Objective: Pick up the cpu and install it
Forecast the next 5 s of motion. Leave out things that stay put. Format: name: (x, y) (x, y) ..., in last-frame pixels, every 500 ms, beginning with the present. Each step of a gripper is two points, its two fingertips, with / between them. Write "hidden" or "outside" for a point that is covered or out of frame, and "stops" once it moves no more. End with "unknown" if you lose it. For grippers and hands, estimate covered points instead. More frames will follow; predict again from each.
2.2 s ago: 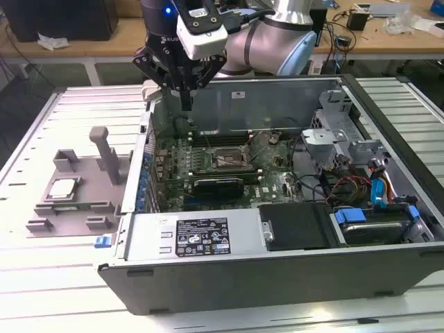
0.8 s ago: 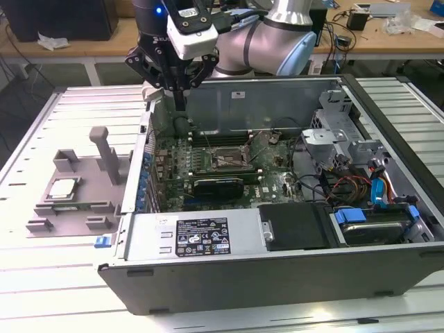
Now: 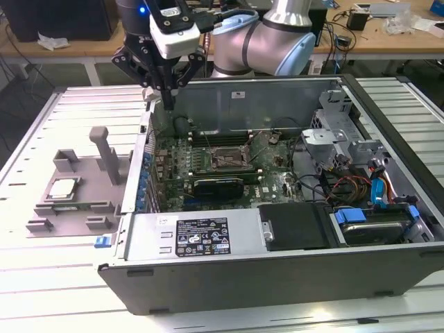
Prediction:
gripper: (171, 107)/(171, 107) (165, 106)/(165, 106) (157, 106)/(156, 106) (148, 105)/(147, 105) (139, 105)/(138, 105) (133, 105)/(133, 105) (127, 105)/(127, 105) (121, 106)/(121, 106) (114, 108)/(113, 108) (106, 110)/(106, 110) (98, 112)/(97, 112)

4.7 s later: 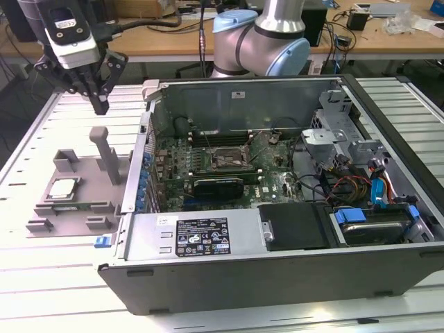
gripper: (102, 111)/(102, 111) (95, 113)/(95, 113) (87, 117)/(86, 117) (74, 125)/(73, 125) (65, 129)/(64, 129) (61, 132)/(61, 132) (58, 136)/(58, 136) (58, 137)/(58, 137) (58, 137)/(58, 137) (58, 138)/(58, 138) (55, 141)/(55, 141)

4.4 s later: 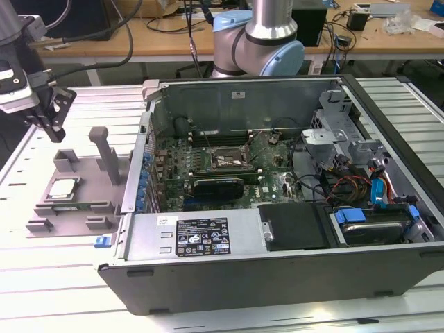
gripper: (58, 138)/(58, 138) (56, 140)/(55, 140) (54, 145)/(54, 145) (54, 147)/(54, 147) (54, 150)/(54, 150) (52, 154)/(51, 154) (51, 160)/(50, 160) (52, 165)/(52, 165) (54, 172)/(54, 172) (55, 177)/(55, 177) (55, 179)/(55, 179)

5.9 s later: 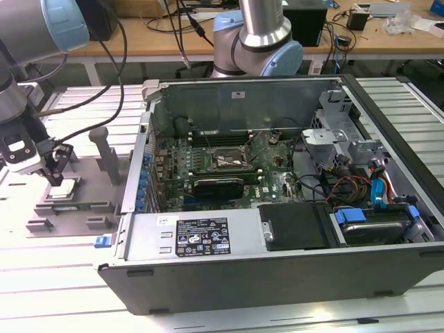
gripper: (57, 182)/(57, 182) (58, 185)/(57, 185) (58, 185)/(58, 185) (58, 185)/(58, 186) (58, 185)/(58, 185) (63, 185)/(53, 185) (69, 184)/(46, 185) (71, 186)/(46, 187) stops

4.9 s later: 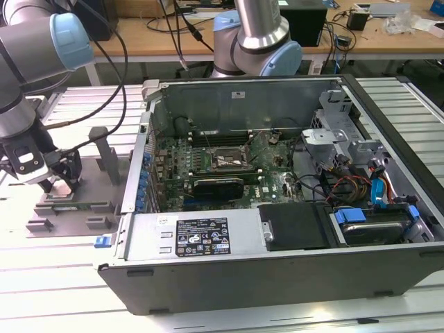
silver square CPU: (62, 188) (62, 188) (62, 188) (62, 188) (62, 187) (60, 184) (56, 179) (51, 173) (49, 170) (47, 168) (46, 167)
gripper: (73, 187)/(49, 188) (73, 187)/(49, 188) (74, 187)/(49, 188) (73, 187)/(50, 188) (72, 187)/(51, 188) (70, 183)/(48, 184) (67, 178)/(45, 179) (63, 171)/(40, 172) (60, 166)/(36, 167) stops

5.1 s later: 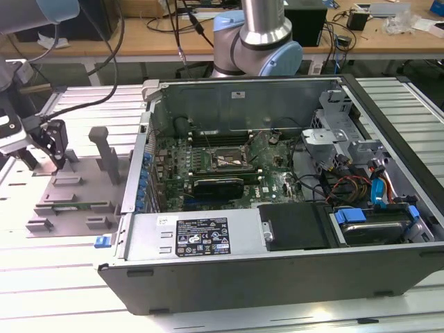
silver square CPU: (46, 166) (42, 160) (39, 154) (36, 149) (33, 143) (28, 133) (25, 127) (20, 119) (15, 109) (13, 105) (13, 105)
gripper: (58, 164)/(34, 165) (55, 157)/(30, 158) (52, 152)/(28, 154) (50, 147)/(24, 148) (47, 140)/(21, 141) (43, 130)/(16, 132) (40, 125)/(13, 126) (35, 115)/(8, 116) (31, 107)/(3, 108) (29, 102)/(0, 103) (34, 102)/(6, 103)

